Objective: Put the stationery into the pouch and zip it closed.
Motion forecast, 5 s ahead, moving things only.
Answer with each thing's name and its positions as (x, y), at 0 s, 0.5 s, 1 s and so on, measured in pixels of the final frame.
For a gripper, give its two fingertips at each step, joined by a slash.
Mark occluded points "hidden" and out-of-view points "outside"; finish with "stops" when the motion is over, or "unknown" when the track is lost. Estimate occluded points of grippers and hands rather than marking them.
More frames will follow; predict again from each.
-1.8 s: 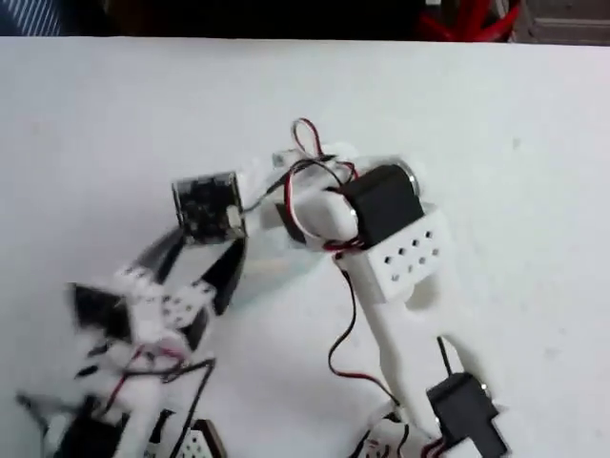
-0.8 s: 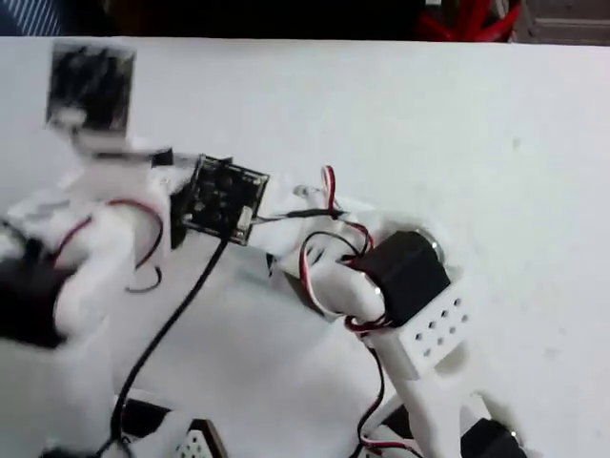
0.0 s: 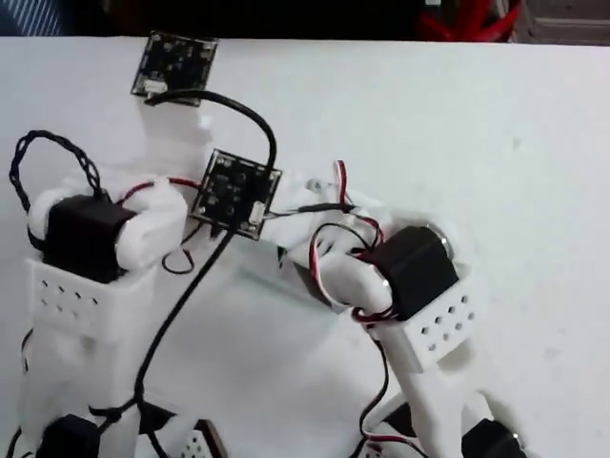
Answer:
clear pouch with teal trim: (299, 246) (299, 246) (295, 246) (287, 245) (280, 244) (293, 235) (312, 224) (322, 210) (329, 196) (338, 223) (342, 247)
left gripper: (229, 198)/(244, 191) (234, 189)/(240, 191) (217, 176)/(224, 177) (180, 165)/(188, 167) (144, 155)/(151, 157) (129, 169)/(155, 171) (121, 189)/(170, 192) (126, 203)/(177, 204) (135, 216)/(182, 214) (169, 225)/(214, 227) (179, 231)/(222, 235)
right gripper: (276, 239)/(279, 232) (275, 240)/(278, 233) (271, 237)/(274, 229) (277, 243)/(280, 235) (283, 250)/(286, 242) (301, 216)/(306, 210) (322, 173)/(330, 169) (355, 166)/(363, 163) (391, 168)/(399, 167) (395, 223)/(410, 214) (357, 280)/(373, 265)

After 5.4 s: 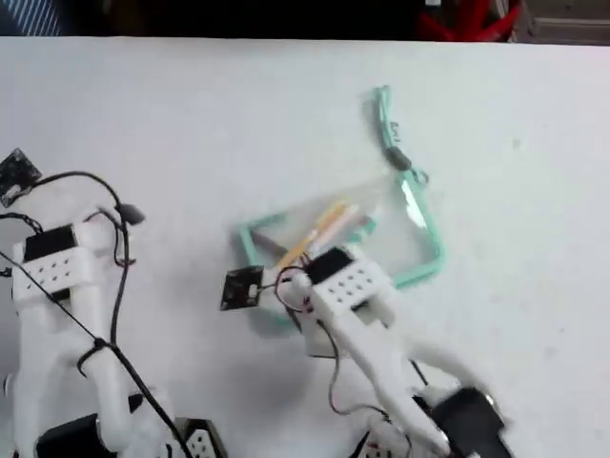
clear pouch with teal trim: (342, 248) (338, 234) (338, 227) stops
left gripper: (99, 224)/(144, 218) (99, 224)/(144, 218) (112, 218)/(160, 219) (122, 196)/(185, 198) (106, 231)/(184, 237) (172, 239)/(227, 254) (184, 263)/(233, 274) (192, 282)/(234, 291) (193, 294)/(227, 304) (195, 306)/(221, 317) (195, 311)/(218, 323)
right gripper: (283, 312)/(281, 303) (254, 271)/(256, 262) (254, 225)/(261, 211) (387, 195)/(396, 191) (382, 239)/(391, 236) (388, 262)/(396, 259) (362, 287)/(370, 283) (349, 305)/(357, 301) (355, 312)/(363, 308) (361, 320)/(368, 316) (363, 323)/(371, 319)

